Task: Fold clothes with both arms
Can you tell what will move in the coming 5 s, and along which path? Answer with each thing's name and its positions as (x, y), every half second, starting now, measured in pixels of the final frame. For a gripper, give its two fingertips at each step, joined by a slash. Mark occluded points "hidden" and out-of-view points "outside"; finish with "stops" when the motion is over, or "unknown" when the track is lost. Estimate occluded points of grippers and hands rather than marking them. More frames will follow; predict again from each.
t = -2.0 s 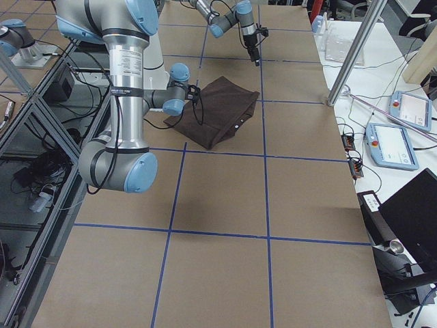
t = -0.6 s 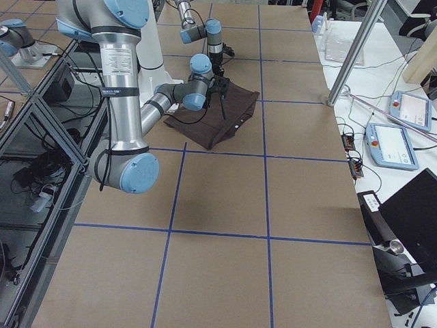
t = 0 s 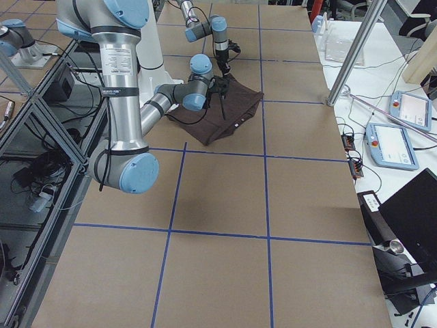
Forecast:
dark brown shirt: (217, 109) (228, 107) (238, 104) (248, 101) stops
robot's left gripper: (224, 78)/(224, 79) (246, 73)/(246, 73) (269, 74)/(269, 75) (281, 81)/(281, 82) (284, 72)/(290, 76) (278, 63)/(284, 67) (271, 57)/(275, 60) stops
robot's right gripper: (213, 91)/(208, 107) (214, 93)/(209, 109) (214, 95)/(209, 110) (215, 96)/(210, 112) (216, 98)/(211, 114) (217, 103)/(212, 118) (215, 102)/(213, 114) (214, 108)/(213, 118) (213, 112)/(213, 122) (214, 116)/(214, 126) (216, 121)/(216, 131)

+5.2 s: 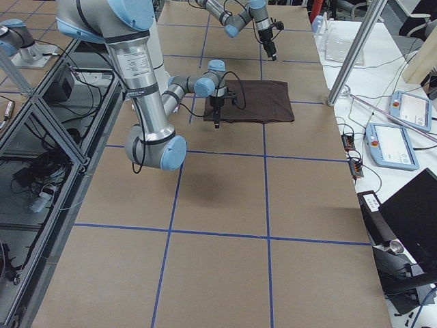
robot's left gripper: (269, 58)/(273, 61) (246, 60)/(252, 62) (215, 70)/(222, 72) (210, 77)/(217, 79) (208, 78)/(215, 81) (208, 78)/(214, 81) (206, 79)/(212, 82) stops
robot's right gripper: (217, 118)/(217, 128) (219, 102)/(219, 113) (222, 93)/(222, 106) stops

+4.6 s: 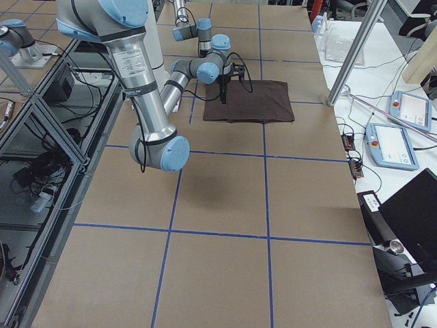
robot's right gripper: (224, 90)/(224, 103) (224, 91)/(224, 104) (220, 91)/(216, 104) (211, 94)/(204, 106) (211, 103)/(203, 113) (211, 108)/(203, 118) (211, 110)/(203, 119) stops

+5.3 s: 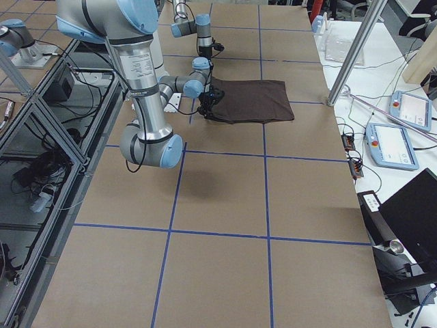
dark brown shirt: (248, 100) (248, 100) (245, 100) (235, 98) (234, 97) (240, 96) (245, 96) stops
robot's left gripper: (207, 79)/(207, 79) (207, 79)/(208, 79) (206, 78)/(206, 78) (194, 72)/(194, 72) (191, 67)/(191, 67) (215, 67)/(215, 67) (237, 67)/(238, 67) (244, 68)/(244, 68) (270, 64)/(275, 67) (272, 59)/(279, 63) (274, 34)/(277, 40)
robot's right gripper: (210, 114)/(206, 118) (209, 114)/(208, 115) (209, 109)/(208, 110) (198, 100)/(197, 101) (197, 99)/(196, 100) (226, 95)/(225, 96) (250, 97)/(250, 98) (257, 96)/(256, 97) (276, 97)/(273, 103) (286, 96)/(279, 108) (290, 128)/(288, 142)

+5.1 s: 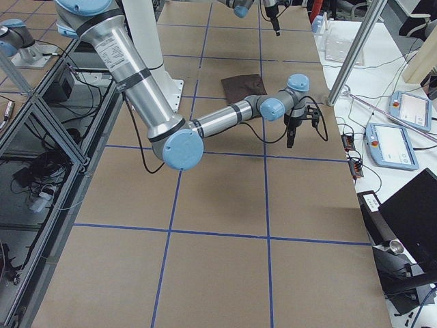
robot's left gripper: (274, 30)/(277, 36) outside/(264, 5) outside outside outside outside outside outside outside stops
robot's right gripper: (290, 134)/(289, 148) (271, 192)/(275, 213) (249, 220)/(257, 244) (251, 214)/(255, 240) (247, 213)/(249, 238) (243, 215)/(243, 240) (249, 207)/(248, 230) (248, 208)/(246, 231) stops

